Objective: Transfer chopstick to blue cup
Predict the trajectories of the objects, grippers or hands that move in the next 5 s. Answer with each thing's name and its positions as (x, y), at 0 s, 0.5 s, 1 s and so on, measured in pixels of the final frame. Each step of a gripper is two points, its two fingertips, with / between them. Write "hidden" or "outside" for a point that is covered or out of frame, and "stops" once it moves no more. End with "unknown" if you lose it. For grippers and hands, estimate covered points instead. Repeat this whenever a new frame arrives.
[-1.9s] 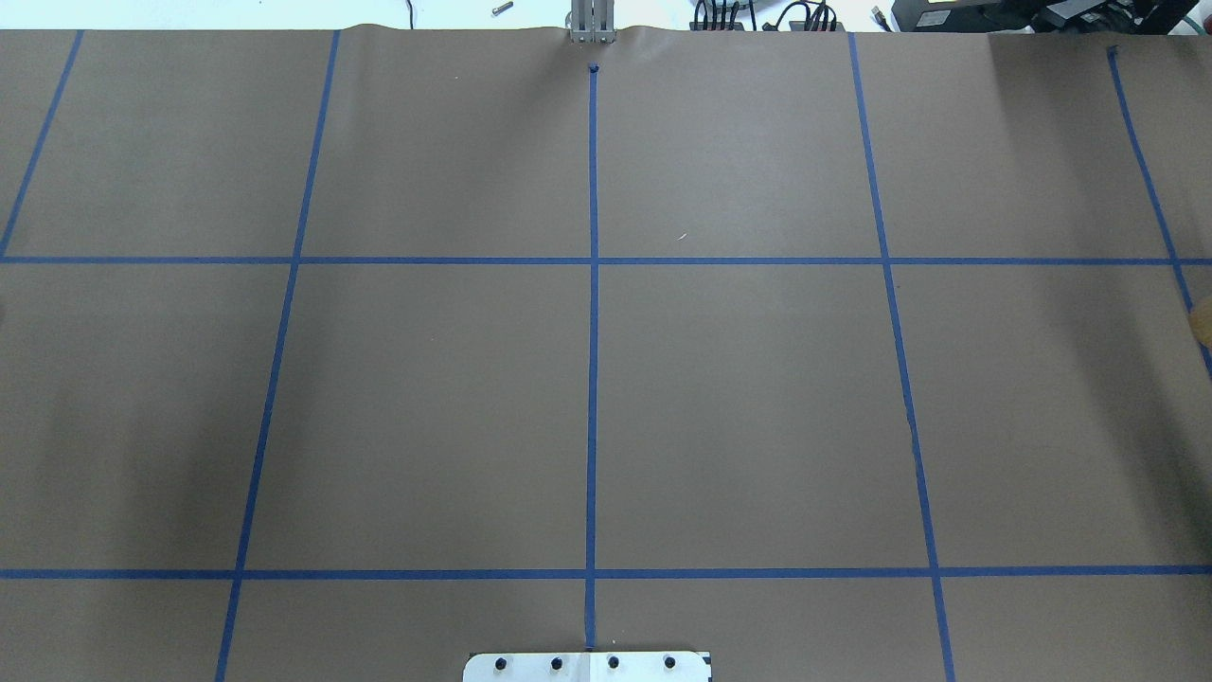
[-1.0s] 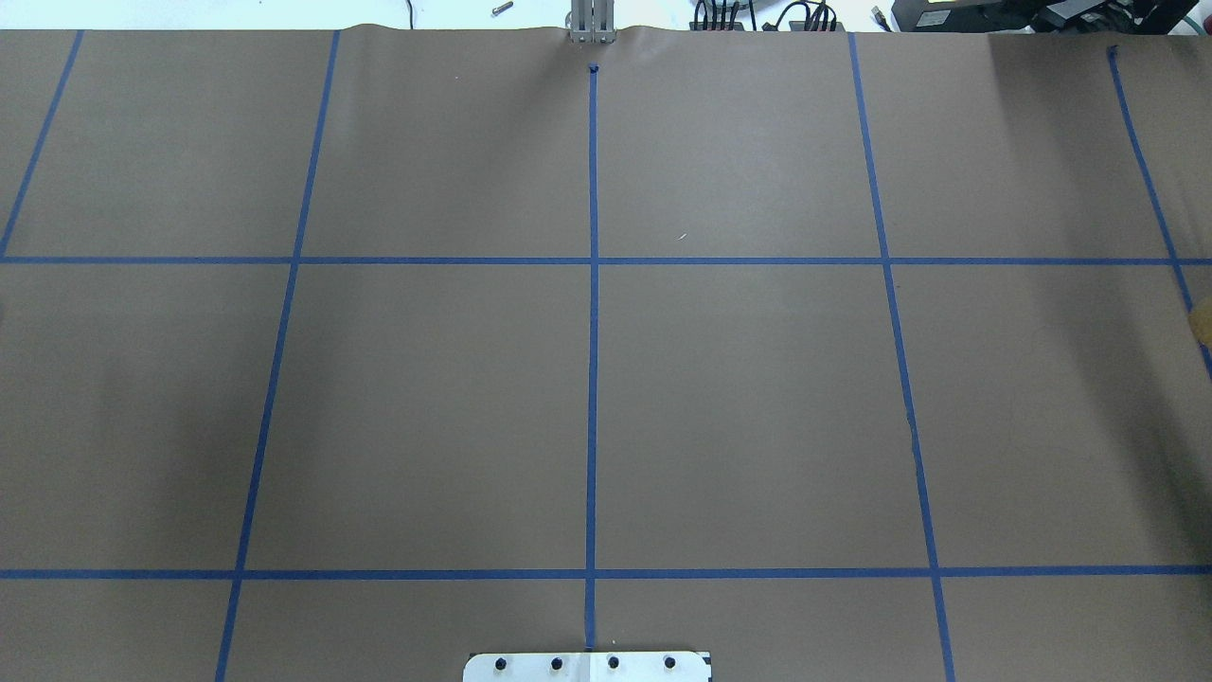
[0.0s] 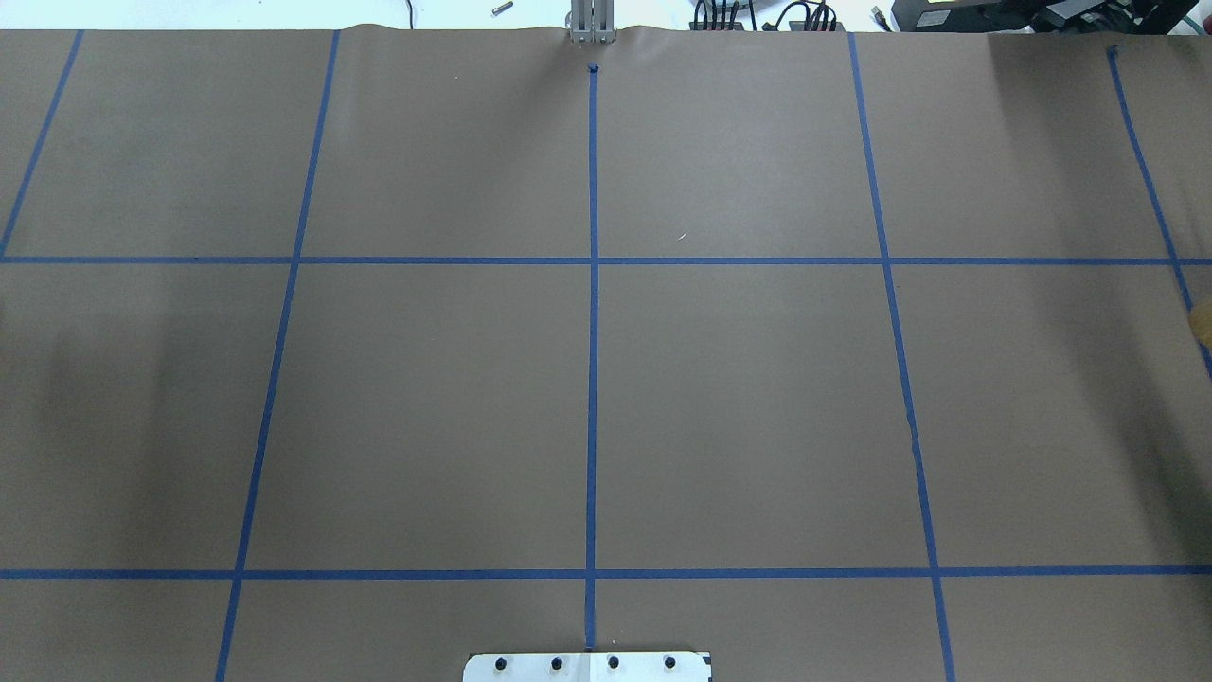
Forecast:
blue cup: hidden hidden hidden hidden hidden hidden hidden hidden (401, 273) (526, 308) (581, 337)
left gripper: outside outside outside outside outside outside outside outside (439, 260)/(417, 254) (564, 300)/(547, 296) (618, 327)/(601, 325)

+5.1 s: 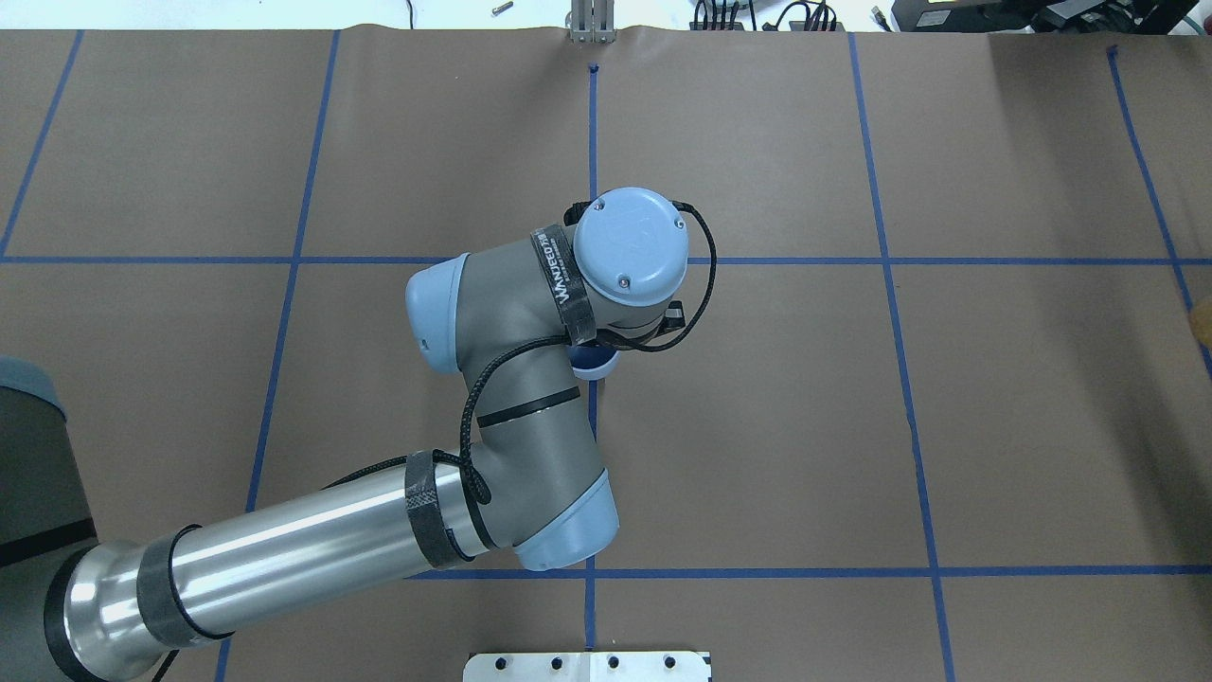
left gripper: (625, 332)/(608, 330) (639, 344)/(609, 341) (577, 297)/(538, 290) (470, 216)/(423, 203) (125, 99)/(92, 81) outside outside outside outside outside outside

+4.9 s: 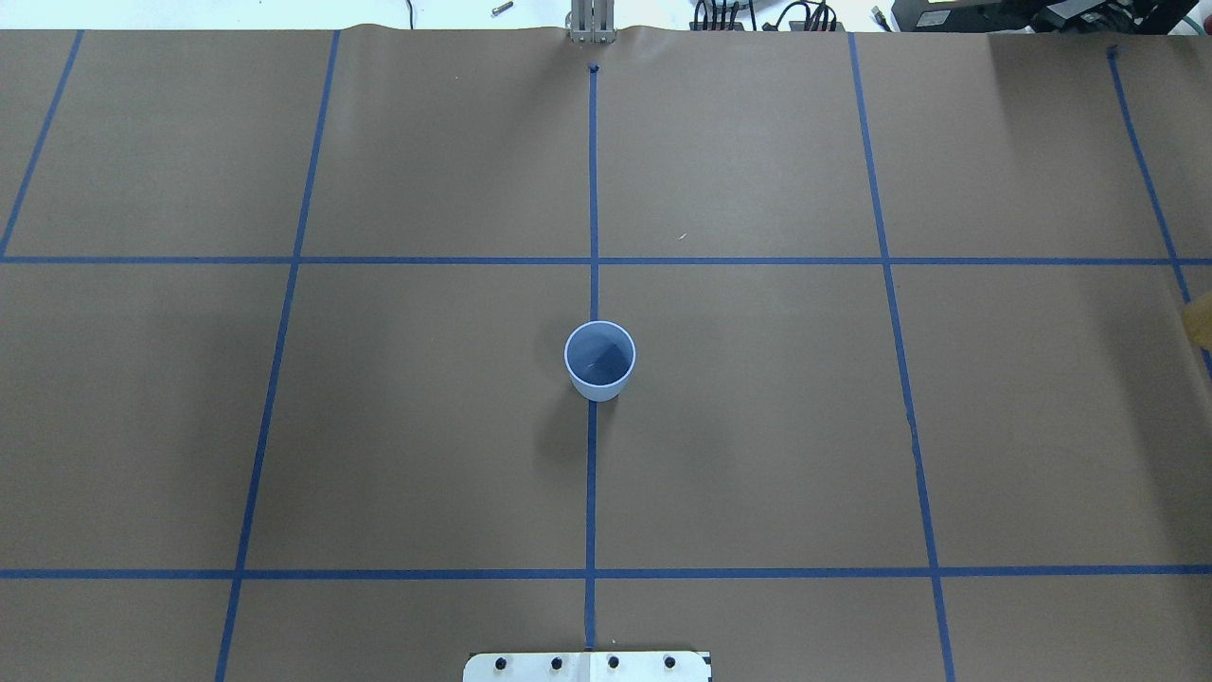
pink chopstick: hidden hidden hidden (1040, 140) (807, 192) (670, 241) (655, 273) (640, 305) (634, 322) stops
right gripper: outside outside outside (1096, 51)/(1110, 61) (857, 114)/(870, 123) (715, 175)/(728, 184) (692, 214)/(706, 223) (670, 253)/(683, 262) (683, 232)/(721, 248) (720, 170)/(799, 196) (912, 108)/(1001, 119)

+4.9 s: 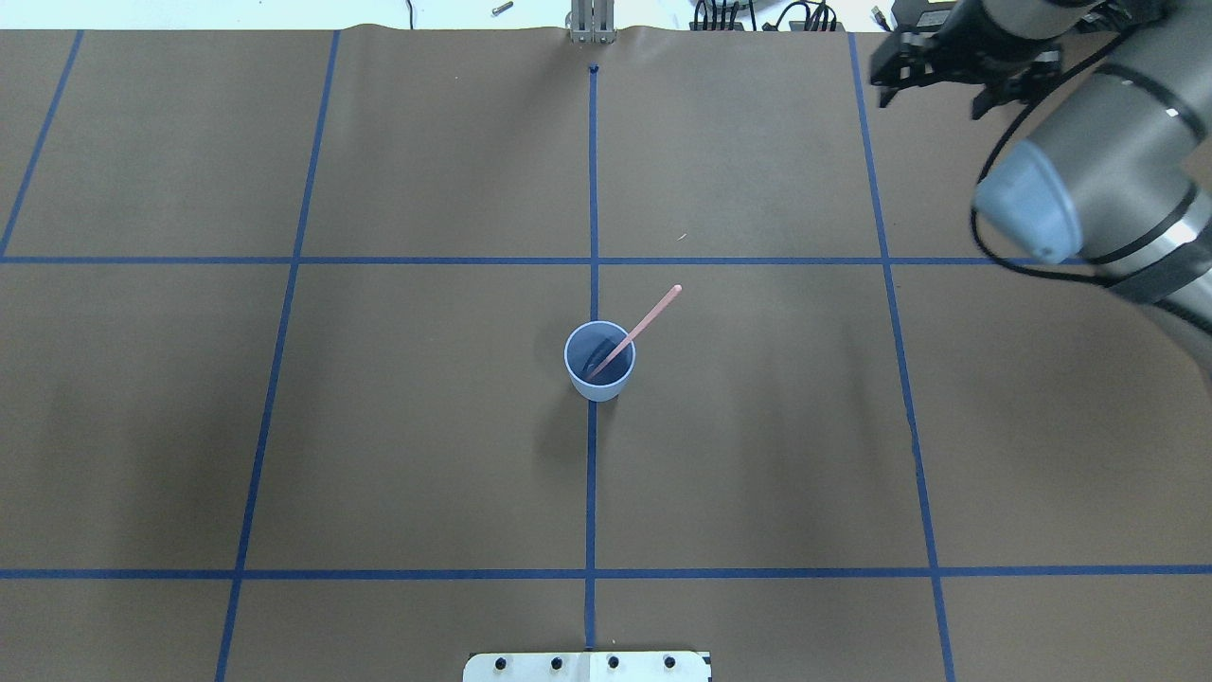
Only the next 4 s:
right gripper: (882, 104)/(975, 116) (1134, 135)/(1191, 141) outside outside outside outside outside outside outside

